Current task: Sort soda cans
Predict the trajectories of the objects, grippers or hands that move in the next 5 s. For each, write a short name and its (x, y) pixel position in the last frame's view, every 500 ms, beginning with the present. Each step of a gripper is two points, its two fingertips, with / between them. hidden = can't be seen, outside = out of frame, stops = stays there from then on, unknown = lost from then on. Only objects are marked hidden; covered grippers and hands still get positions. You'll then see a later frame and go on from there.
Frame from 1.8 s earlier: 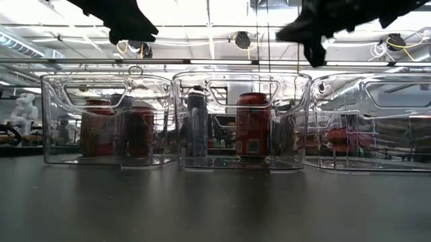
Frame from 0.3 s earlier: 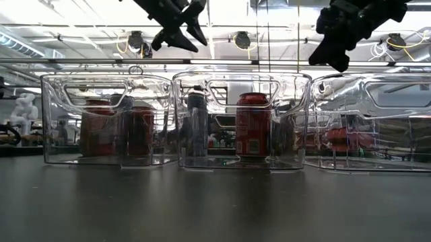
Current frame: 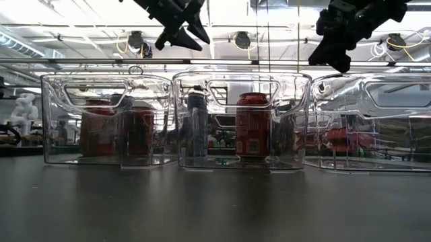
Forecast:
slim silver and blue can: (197, 125) (197, 125) (197, 125) (197, 125) (197, 125) (197, 125) (197, 125) (197, 125) (197, 123) (176, 97) (155, 71)
robot's left gripper: (202, 47)/(210, 40) (192, 56)/(208, 45) (187, 62)/(207, 46) (188, 75)/(208, 60) (192, 87)/(213, 79) (192, 98)/(214, 90) (188, 111)/(210, 106) (187, 111)/(206, 108) (188, 107)/(204, 103) (179, 64)/(195, 58) (150, 41)/(168, 34)

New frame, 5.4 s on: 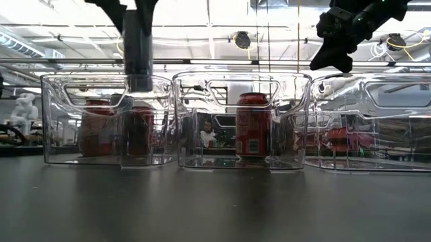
slim silver and blue can: (138, 50) (139, 72) (139, 94) (140, 116) stops
robot's left gripper: (128, 40)/(148, 36) (122, 74)/(143, 72) (128, 95)/(146, 94) (134, 104)/(151, 102) (132, 105)/(153, 102) (132, 105)/(152, 102) (131, 105)/(152, 102) (131, 105)/(152, 103) (131, 104)/(156, 101) (144, 73)/(166, 67) (142, 61)/(160, 53)

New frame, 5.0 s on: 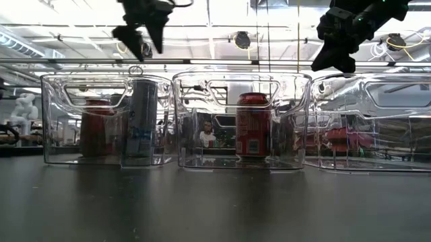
slim silver and blue can: (121, 124) (121, 124) (121, 124) (121, 124) (121, 124) (121, 124) (121, 122) (139, 89) (178, 44) (177, 59) (175, 74)
robot's left gripper: (142, 61)/(160, 53) (117, 71)/(135, 65) (118, 84)/(137, 81) (119, 93)/(139, 91) (114, 102)/(133, 102) (113, 104)/(129, 104) (114, 102)/(129, 101) (126, 68)/(142, 63) (161, 34)/(172, 20) (163, 35)/(176, 18) (166, 55)/(180, 42)

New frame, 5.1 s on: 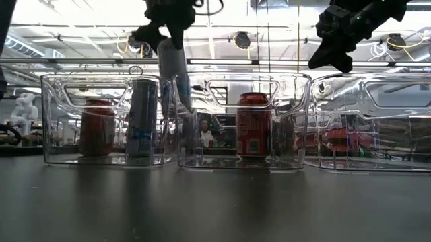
slim silver and blue can: (175, 77) (174, 94) (174, 111) (173, 115) stops
robot's left gripper: (165, 60)/(179, 48) (164, 75)/(178, 68) (167, 87)/(181, 83) (171, 89)/(186, 85) (171, 88)/(189, 83) (172, 70)/(187, 63) (157, 63)/(172, 60) (132, 88)/(151, 84) (140, 87)/(159, 82) (143, 90)/(162, 85) (137, 112)/(155, 110)

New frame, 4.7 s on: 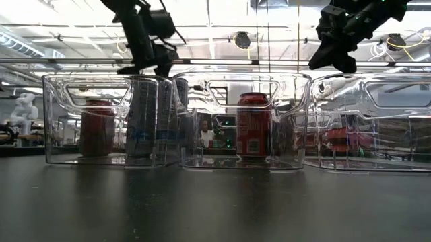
red Coca-Cola can: hidden hidden hidden hidden (187, 68) (213, 45) (213, 57) (211, 89) (214, 119) (219, 126) (218, 126)
robot's left gripper: (148, 97)/(166, 92) (132, 115)/(150, 115) (133, 116)/(149, 116) (141, 102)/(156, 101) (180, 51)/(192, 43) (202, 31)/(211, 16) (204, 41)/(213, 26) (203, 71)/(214, 60) (206, 107)/(217, 103) (212, 106)/(224, 102) (206, 104)/(220, 98)

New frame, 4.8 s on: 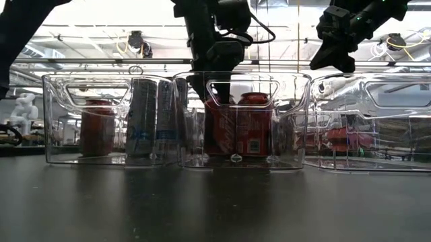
red Coca-Cola can: (98, 128) (98, 128) (98, 128) (98, 128) (98, 128) (96, 128) (93, 128) (92, 128) (122, 105) (174, 67) (225, 29)
robot's left gripper: (212, 107)/(226, 101) (195, 85)/(208, 77) (151, 45)/(167, 44) (104, 76)/(128, 64) (98, 98)/(121, 94) (87, 116)/(109, 116) (87, 115)/(109, 117) (89, 117)/(109, 117) (98, 95)/(118, 92) (156, 31)/(169, 15) (221, 20)/outside

